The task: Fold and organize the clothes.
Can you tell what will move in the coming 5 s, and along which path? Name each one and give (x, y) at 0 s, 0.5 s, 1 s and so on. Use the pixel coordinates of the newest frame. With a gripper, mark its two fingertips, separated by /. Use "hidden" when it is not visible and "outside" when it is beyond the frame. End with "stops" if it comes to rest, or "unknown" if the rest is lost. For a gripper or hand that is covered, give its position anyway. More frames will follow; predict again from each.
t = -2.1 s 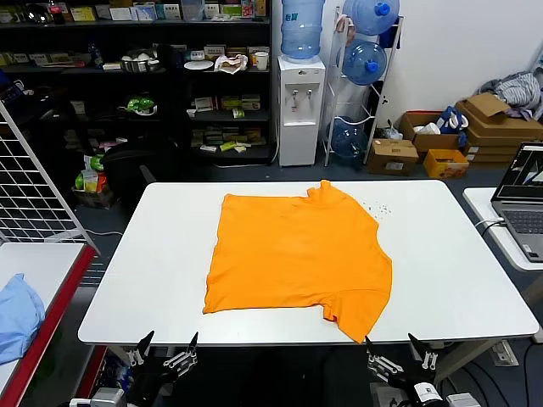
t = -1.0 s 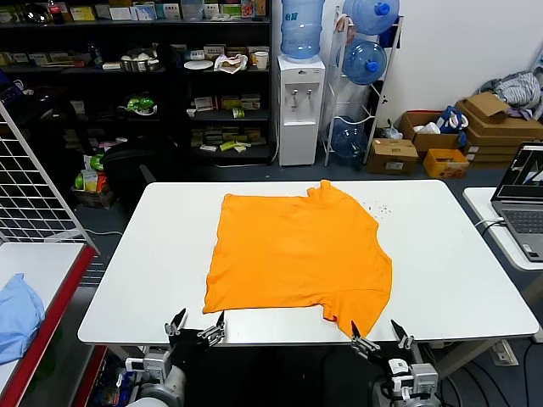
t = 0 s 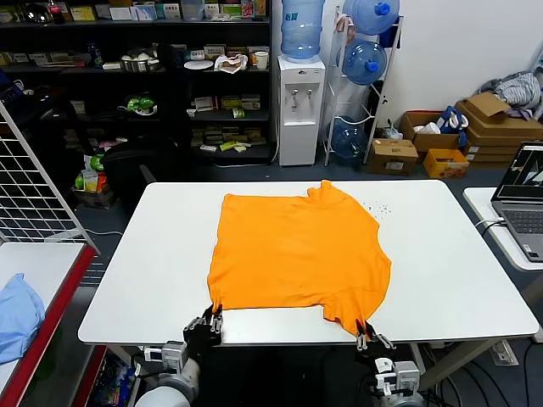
orange T-shirt: (301, 254) (301, 259) (301, 265) (300, 259) (299, 247) (299, 247) (299, 247) (299, 247) (299, 247) (299, 247) (300, 255)
robot's left gripper: (216, 305)/(223, 306) (212, 310)/(214, 310) (212, 320)/(214, 321) (216, 277)/(218, 278) (217, 253)/(220, 253) (204, 250)/(222, 252) (200, 278)/(231, 282) (201, 276)/(231, 279) (209, 276)/(230, 278) (216, 275)/(219, 276) (206, 280)/(208, 280)
robot's right gripper: (361, 313)/(358, 313) (374, 318)/(371, 318) (376, 306)/(373, 306) (377, 261)/(374, 261) (367, 240)/(362, 240) (376, 236)/(351, 237) (393, 263)/(361, 266) (392, 273)/(361, 276) (384, 278)/(368, 279) (380, 277)/(378, 277) (389, 279)/(386, 279)

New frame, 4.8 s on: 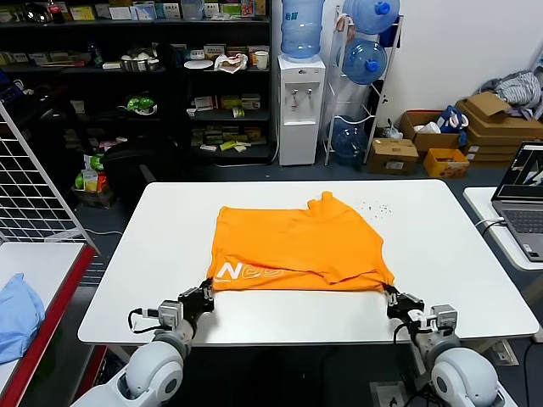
orange T-shirt: (300, 248) (300, 266) (300, 279) (300, 285) (300, 285) (300, 285) (300, 285) (300, 285) (300, 284) (300, 282) (302, 291)
robot's left gripper: (211, 277)/(213, 277) (197, 287)/(199, 287) (199, 317)/(203, 317) (186, 292)/(211, 295) (193, 242)/(222, 243) (200, 233)/(227, 233) (203, 236)/(230, 236) (210, 236)/(227, 237) (218, 236)/(220, 236) (214, 231)/(215, 231) (217, 244)/(219, 244)
robot's right gripper: (384, 276)/(381, 277) (397, 293)/(394, 293) (405, 314)/(395, 315) (412, 274)/(381, 277) (385, 217)/(355, 215) (352, 209)/(325, 206) (343, 212)/(316, 210) (332, 215)/(322, 214) (329, 213)/(327, 213) (341, 212)/(339, 212) (363, 238)/(360, 238)

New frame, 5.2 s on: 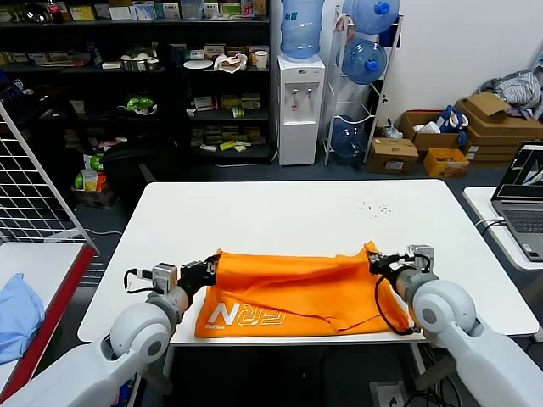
orange T-shirt: (303, 295) (306, 304) (306, 304) (306, 304) (306, 304) (305, 304) (270, 299) (213, 291) (210, 291) (228, 291) (237, 291)
robot's left gripper: (219, 253)/(220, 253) (223, 275)/(225, 275) (207, 284)/(226, 288) (198, 293)/(229, 300) (205, 302)/(224, 306) (214, 303)/(216, 303) (193, 282)/(195, 282) (122, 266)/(125, 266) (132, 265)/(135, 265) (215, 273)/(218, 273) (256, 270)/(259, 270)
robot's right gripper: (368, 249)/(366, 249) (378, 269)/(371, 269) (389, 273)/(363, 274) (397, 277)/(362, 278) (398, 279)/(364, 280) (397, 281)/(363, 282) (389, 278)/(356, 279) (377, 274)/(345, 276) (380, 279)/(347, 280) (388, 290)/(354, 289) (388, 291)/(354, 290)

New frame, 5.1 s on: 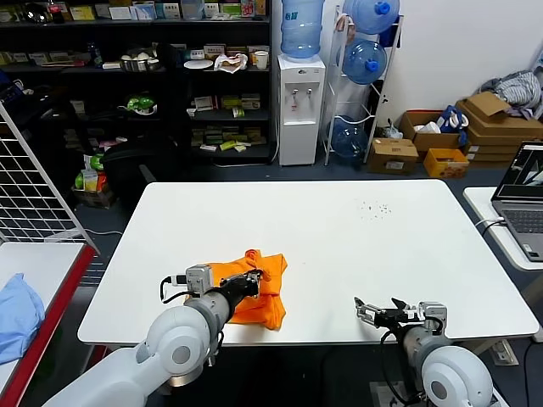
orange T-shirt: (238, 291) (238, 293) (238, 293) (238, 293) (238, 293) (238, 292) (234, 291) (204, 286) (159, 274) (178, 271) (196, 268)
robot's left gripper: (259, 269)/(261, 269) (248, 264)/(266, 264) (183, 275)/(213, 278) (177, 287)/(205, 290) (184, 284)/(209, 285) (195, 285)/(204, 285) (199, 280)/(200, 280) (169, 270)/(171, 270) (107, 249)/(109, 249) (84, 244)/(87, 244) (170, 252)/(172, 252)
robot's right gripper: (388, 292)/(355, 290) (386, 291)/(353, 290) (382, 289)/(349, 288) (383, 291)/(350, 290) (383, 292)/(350, 291) (384, 292)/(351, 291) (383, 290)/(350, 289) (379, 281)/(346, 282) (378, 275)/(345, 278) (378, 276)/(346, 278) (386, 282)/(352, 283)

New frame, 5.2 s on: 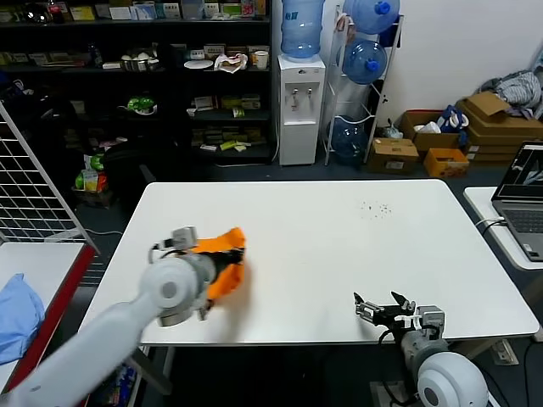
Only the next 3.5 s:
orange T-shirt: (204, 267) (292, 266) (308, 263) (314, 267) stops
robot's left gripper: (232, 250)/(234, 249) (331, 248)/(333, 248) (351, 244)/(354, 243) (334, 237)/(355, 235) (215, 225)/(244, 223) (165, 280)/(203, 286) (146, 316)/(188, 322) (140, 328)/(181, 334)
robot's right gripper: (388, 285)/(354, 285) (392, 281)/(358, 281) (397, 284)/(362, 284) (404, 279)/(369, 281) (425, 257)/(388, 261) (443, 284)/(402, 290) (456, 313)/(412, 317) (460, 327)/(416, 329)

